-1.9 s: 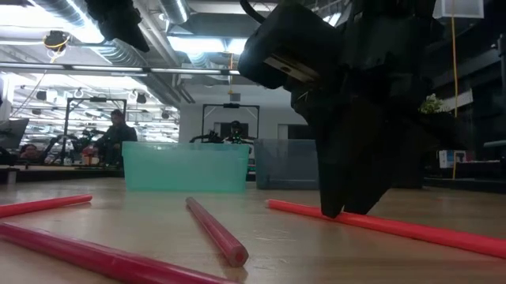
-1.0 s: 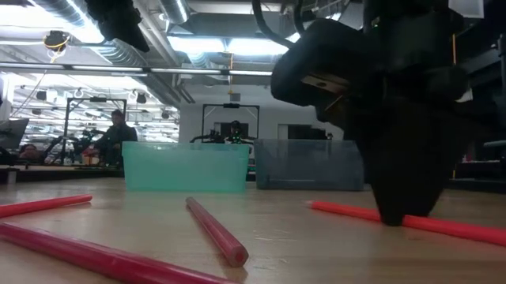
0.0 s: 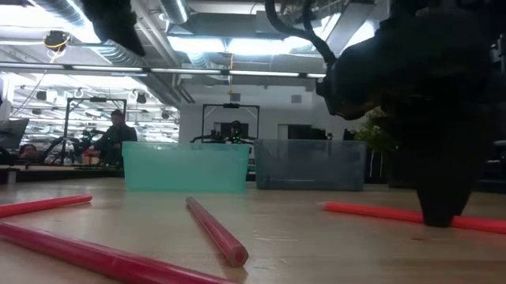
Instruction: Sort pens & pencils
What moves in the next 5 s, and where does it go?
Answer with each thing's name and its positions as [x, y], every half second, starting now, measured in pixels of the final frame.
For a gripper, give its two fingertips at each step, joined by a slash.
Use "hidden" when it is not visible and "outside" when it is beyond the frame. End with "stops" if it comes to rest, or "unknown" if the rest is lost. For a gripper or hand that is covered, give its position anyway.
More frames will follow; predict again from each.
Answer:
bright orange-red pencil: [419, 217] [417, 216] [417, 215] [415, 213] [401, 206] [366, 188] [321, 158] [276, 125] [240, 120] [212, 124] [208, 126]
gray plastic bin: [311, 165] [311, 165] [311, 165] [311, 165] [311, 165] [311, 165] [311, 165] [311, 165] [311, 165] [313, 165] [321, 165]
robot's left gripper: [142, 52]/[143, 56] [142, 54]/[144, 57] [137, 60]/[138, 63] [136, 62]/[138, 65] [135, 63]/[137, 65] [125, 60]/[126, 64] [128, 61]/[129, 66] [127, 66]/[128, 71] [115, 58]/[117, 62] [111, 55]/[114, 60] [113, 54]/[116, 58]
robot's right gripper: [446, 258]/[451, 251] [441, 256]/[445, 248] [431, 250]/[431, 246] [417, 243]/[417, 241] [379, 209]/[380, 207] [354, 197]/[354, 196] [312, 153]/[313, 153] [270, 124]/[271, 125] [233, 102]/[234, 102] [217, 133]/[218, 133] [196, 121]/[197, 121]

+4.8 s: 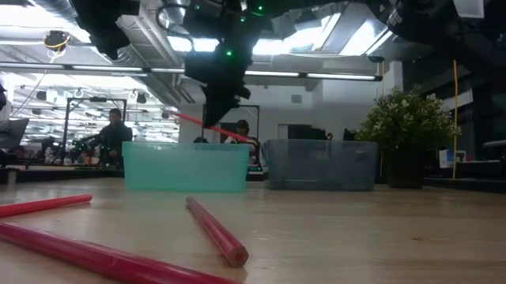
bright orange-red pencil: [213, 128] [200, 123] [190, 132] [196, 143] hidden hidden hidden hidden hidden hidden hidden
robot's left gripper: [113, 55]/[116, 59] [113, 54]/[116, 58] [113, 54]/[116, 58] [113, 54]/[116, 58] [113, 54]/[116, 58] [113, 54]/[116, 59] [113, 64]/[115, 67] [123, 66]/[124, 69] stops
robot's right gripper: [206, 125]/[207, 125] [195, 120]/[196, 120] [186, 127]/[188, 127] [195, 146]/[196, 146] [194, 151]/[197, 151] [189, 145]/[196, 146] [240, 95]/[245, 99] [203, 110]/[217, 118] [163, 116]/[190, 129] [187, 169]/[217, 177] [188, 208]/[219, 212]

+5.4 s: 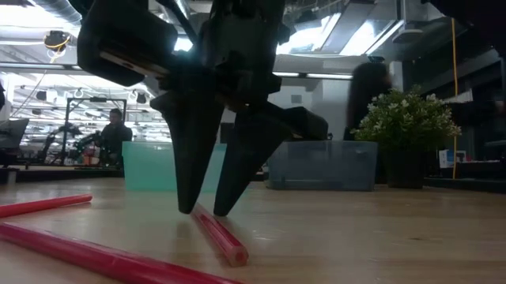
dark red pencil: [217, 231] [227, 230] [254, 222] [264, 218] [283, 209] [294, 193] [293, 194] [292, 194] [290, 181] [283, 171] [273, 193]
robot's right gripper: [196, 244]/[228, 244] [213, 244]/[230, 244] [226, 240]/[241, 239] [240, 248]/[250, 246] [265, 236]/[268, 235] [271, 188]/[273, 187] [271, 188]/[272, 188] [271, 188]/[271, 187] [269, 177]/[269, 177] [261, 147]/[261, 147] [233, 123]/[233, 123]

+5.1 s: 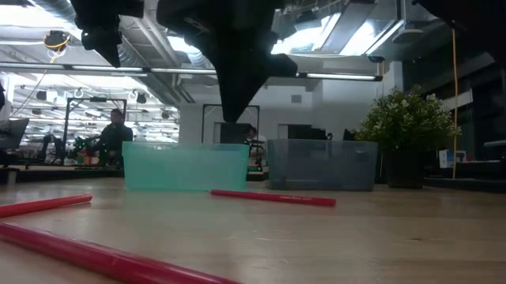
dark red pencil: [271, 197] [271, 197] [271, 197] [269, 194] [263, 186] [257, 178] [249, 179] [239, 193] [229, 208] stops
robot's right gripper: [229, 122]/[230, 122] [264, 159]/[275, 157] [259, 196]/[274, 191] [254, 212]/[268, 208] [259, 212]/[263, 212] [262, 204]/[263, 204] [251, 148]/[251, 148] [253, 142]/[253, 142] [221, 150]/[228, 152] [209, 201]/[232, 207] [202, 212]/[227, 218]

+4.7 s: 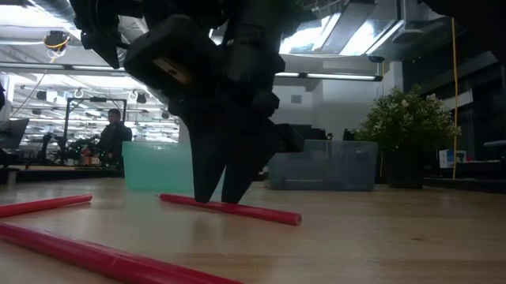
dark red pencil: [229, 208] [229, 208] [229, 208] [255, 207] [280, 206] [290, 205] [296, 204] [296, 204] [277, 191] [276, 194] [276, 197]
robot's right gripper: [202, 205]/[226, 212] [217, 236]/[241, 238] [234, 238]/[257, 239] [282, 239]/[296, 237] [303, 233]/[313, 228] [300, 234]/[309, 230] [303, 232]/[305, 232] [300, 211]/[301, 211] [284, 188]/[284, 188] [279, 177]/[279, 177] [280, 176]/[283, 176]

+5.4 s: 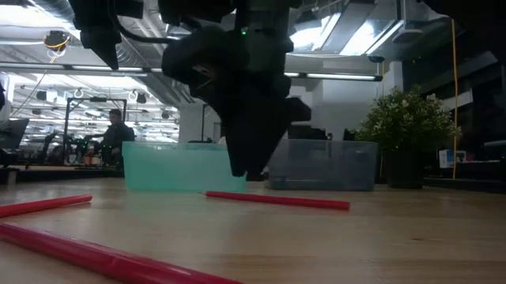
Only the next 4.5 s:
dark red pencil: [275, 200] [275, 200] [274, 200] [270, 196] [274, 182] [275, 179] [252, 119] [226, 109] [208, 115] [203, 121]
robot's right gripper: [238, 176]/[253, 177] [258, 211]/[273, 210] [268, 217]/[269, 217] [262, 197]/[262, 197] [265, 177]/[265, 177] [265, 175]/[265, 175] [250, 112]/[250, 112] [223, 108]/[223, 108] [204, 106]/[204, 106] [199, 117]/[199, 117]

